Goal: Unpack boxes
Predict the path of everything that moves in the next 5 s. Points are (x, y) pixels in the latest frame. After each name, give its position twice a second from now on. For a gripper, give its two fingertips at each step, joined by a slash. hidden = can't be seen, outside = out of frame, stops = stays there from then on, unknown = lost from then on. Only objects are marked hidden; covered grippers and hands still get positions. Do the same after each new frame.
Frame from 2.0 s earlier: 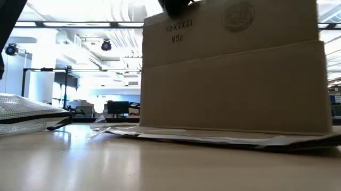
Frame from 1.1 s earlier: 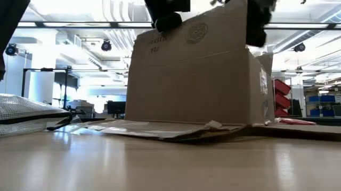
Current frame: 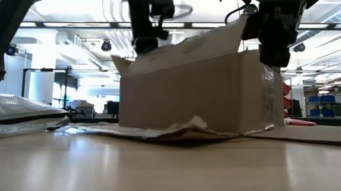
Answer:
brown cardboard box: (200, 89) (196, 97) (201, 87) (205, 80) (205, 80) (206, 77) (206, 77) (207, 76) (214, 73) (218, 79) (222, 84)
robot's left gripper: (146, 70)/(146, 70) (139, 91)/(139, 91) (155, 38)/(155, 38) (177, 28)/(177, 28) (183, 5)/(183, 5) (188, 12)/(188, 12) (190, 13)/(190, 13) (195, 9)/(195, 9) outside outside (175, 63)/(175, 63)
robot's right gripper: (267, 79)/(267, 79) (258, 72)/(258, 72) (246, 60)/(246, 60) (224, 22)/(224, 22) (223, 29)/(223, 29) (221, 19)/(221, 19) (224, 15)/(224, 15) (225, 13)/(225, 13) (225, 14)/(225, 14) (224, 33)/(224, 33) (226, 51)/(226, 53)

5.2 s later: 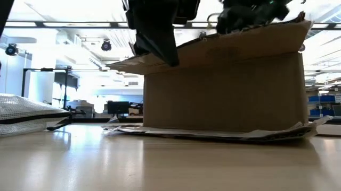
brown cardboard box: (224, 86) (224, 86) (225, 86) (233, 84) (247, 82) (260, 81) (263, 81) (265, 81) (245, 82) (224, 85) (213, 87)
robot's left gripper: (176, 63)/(176, 63) (177, 62)/(177, 62) (177, 62)/(177, 62) (178, 62)/(178, 62) (179, 63)/(179, 63) (179, 67)/(179, 67) (176, 73)/(176, 73) (170, 77)/(170, 77) (158, 74)/(158, 74) (144, 34)/(144, 34) outside
robot's right gripper: (220, 63)/(221, 69) (222, 70)/(221, 79) (235, 62)/(231, 73) (241, 70)/(234, 82) (264, 43)/(259, 59) (281, 14)/(280, 16) outside outside outside (316, 99)/(316, 99) (300, 94)/(300, 94)

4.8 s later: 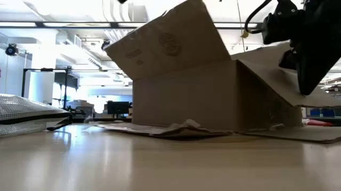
brown cardboard box: (214, 86) (211, 88) (211, 87) (211, 86) (212, 85) (210, 87) (207, 83) (213, 79) (217, 78) (221, 77) (225, 76)
robot's left gripper: outside (165, 15)/(165, 15) (166, 0)/(166, 0) outside (143, 44)/(143, 44) (167, 58)/(167, 58) (173, 54)/(173, 54) (178, 37)/(178, 37) (174, 48)/(174, 48) (173, 46)/(173, 46) (175, 44)/(175, 44)
robot's right gripper: (306, 97)/(306, 97) (267, 69)/(267, 69) (237, 28)/(237, 28) (241, 41)/(241, 41) (244, 66)/(244, 66) (226, 83)/(226, 83) (201, 63)/(201, 63) (194, 50)/(194, 50) (196, 50)/(196, 50) (193, 11)/(193, 23) (200, 17)/(202, 35)

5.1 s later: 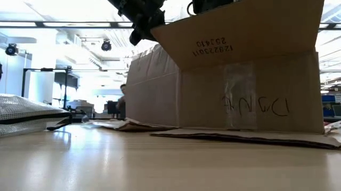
brown cardboard box: (226, 76) (226, 76) (226, 76) (218, 78) (210, 80) (206, 80) (203, 80) (202, 81) (204, 83) (205, 84) (203, 82)
robot's left gripper: (175, 44)/(175, 44) (175, 44)/(175, 44) (175, 44)/(175, 44) (176, 43)/(176, 43) (172, 30)/(172, 30) outside outside outside stops
robot's right gripper: (201, 18)/(202, 33) (207, 19)/(208, 27) (206, 13)/(208, 27) (209, 33)/(210, 38) (204, 28)/(204, 28) (201, 6)/(201, 6) (207, 14)/(207, 17) (201, 51)/(204, 56) (199, 40)/(203, 44) (211, 60)/(214, 62) (212, 65)/(212, 65)

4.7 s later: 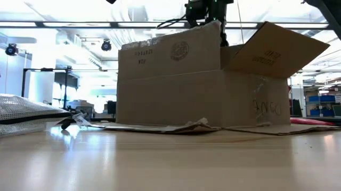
brown cardboard box: (205, 84) (201, 81) (213, 68) (229, 61) (237, 57) (206, 71) (206, 100) (206, 102) (196, 117) (189, 129) (189, 129)
robot's left gripper: outside outside outside (175, 6)/(175, 6) (212, 55)/(212, 55) (172, 17)/(172, 17) (145, 5)/(145, 5) (147, 12)/(147, 12) (146, 14)/(146, 14) outside outside
robot's right gripper: (211, 62)/(214, 65) (209, 61)/(209, 61) (206, 25)/(206, 25) (208, 9)/(208, 9) outside (195, 11)/(195, 11) (208, 74)/(208, 74) (212, 54)/(211, 64) (194, 23)/(195, 43) outside outside

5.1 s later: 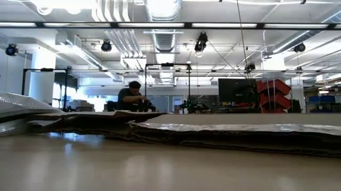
robot's left gripper: outside outside outside outside (80, 27)/(80, 27) (82, 35)/(82, 35) (83, 40)/(83, 40) (84, 47)/(84, 47) (85, 51)/(85, 51) (85, 54)/(85, 54) (85, 55)/(85, 55)
robot's right gripper: outside outside outside outside (267, 26)/(267, 26) (267, 43)/(267, 43) stops

